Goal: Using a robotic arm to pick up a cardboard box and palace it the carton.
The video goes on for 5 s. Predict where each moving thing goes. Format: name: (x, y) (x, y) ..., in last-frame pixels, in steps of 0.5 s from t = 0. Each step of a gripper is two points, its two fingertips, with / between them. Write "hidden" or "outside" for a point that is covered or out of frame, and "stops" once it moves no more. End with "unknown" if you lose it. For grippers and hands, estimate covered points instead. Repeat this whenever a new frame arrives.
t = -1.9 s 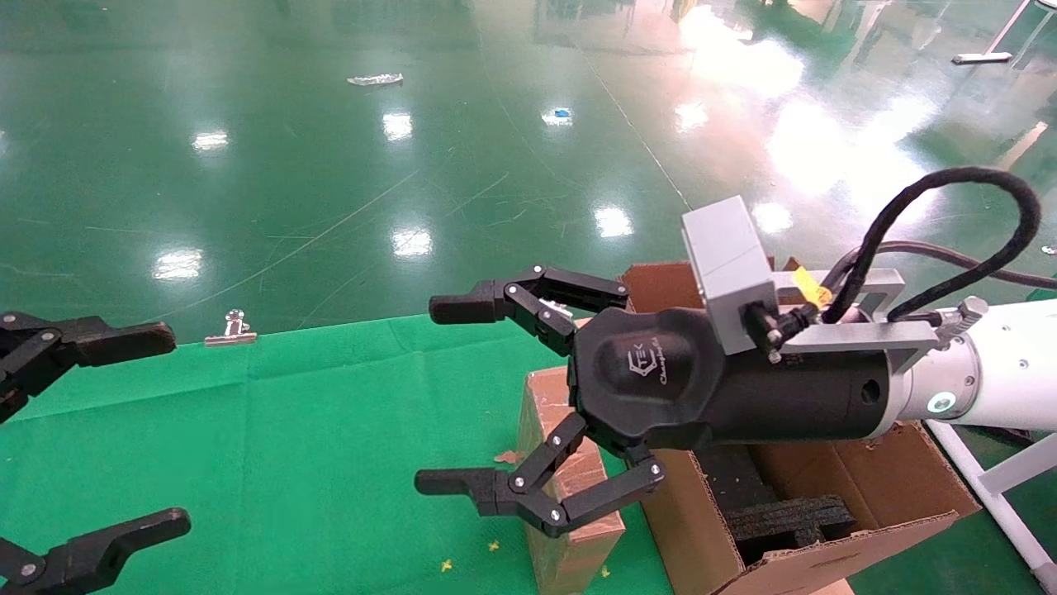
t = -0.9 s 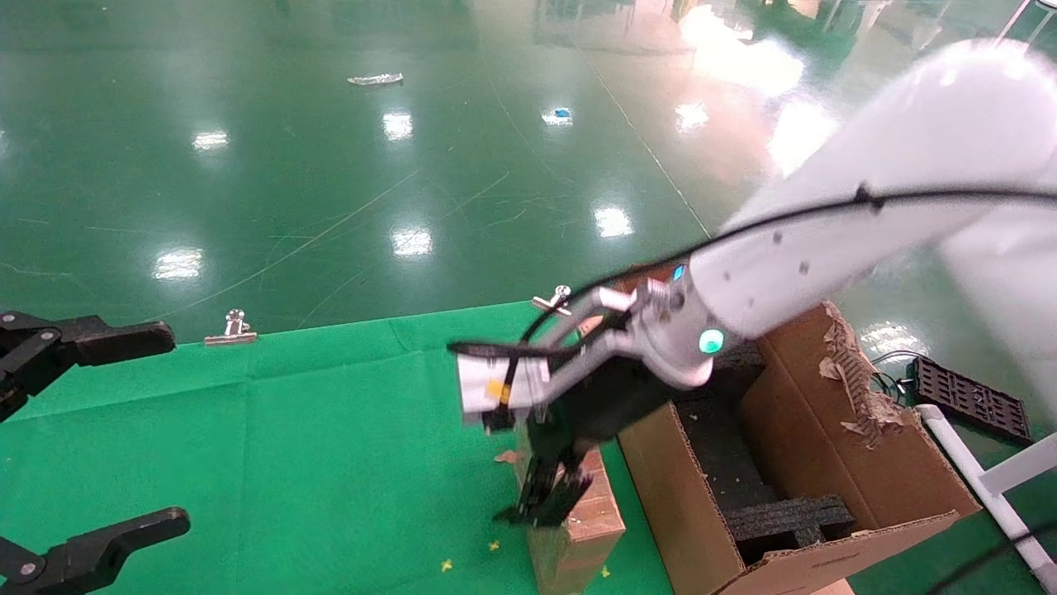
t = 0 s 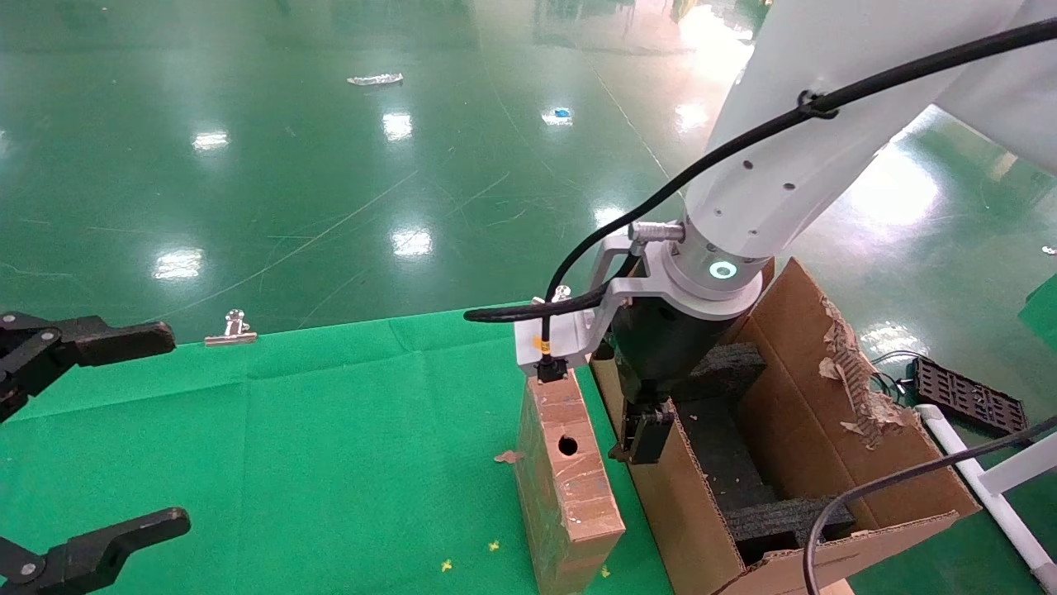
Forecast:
small taped cardboard box: (565, 481) (565, 481) (565, 481) (572, 480) (578, 479) (579, 431) (693, 235) (814, 258) (836, 373) (827, 412) (808, 424)
robot's left gripper: (83, 584)/(71, 412) (83, 584)/(71, 412) (83, 584)/(71, 412) (83, 584)/(71, 412) (84, 583)/(71, 412) (95, 565)/(84, 421) (113, 524)/(105, 444) (118, 492)/(116, 469) (118, 495)/(115, 467) (112, 527)/(104, 443) (94, 567)/(82, 420)
robot's right gripper: (603, 464)/(592, 388) (576, 481)/(607, 420) (556, 476)/(604, 436) (554, 472)/(601, 432) (564, 478)/(605, 443) (569, 440)/(592, 419) (662, 205)/(674, 198) (809, 265)/(821, 260) (829, 355)/(841, 352) (831, 395)/(843, 392) (804, 416)/(813, 413)

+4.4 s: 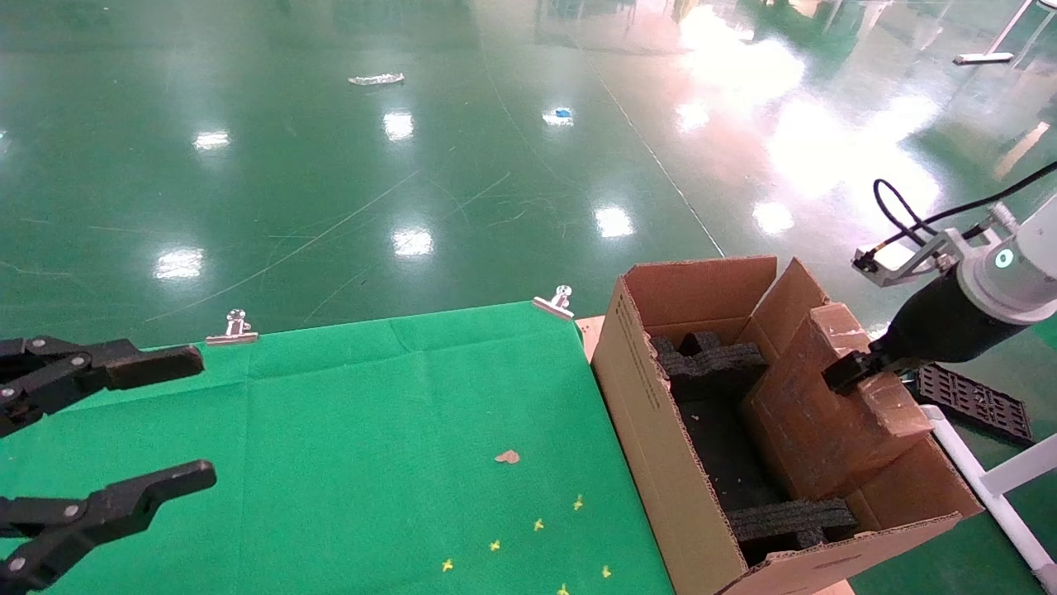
small taped cardboard box: (831, 410) (812, 422) (803, 423) (794, 424) (766, 446) stops
robot's left gripper: (115, 517)/(108, 449) (97, 561)/(86, 422) (84, 582)/(72, 413) stops
robot's right gripper: (832, 389)/(844, 385) (810, 414)/(820, 411) (799, 414)/(807, 412) (801, 416)/(815, 412) (788, 393)/(820, 384) (802, 251)/(849, 235) (765, 220)/(811, 198) (627, 266)/(661, 234) (524, 319)/(550, 268) (460, 388)/(476, 303) (441, 488)/(444, 351)

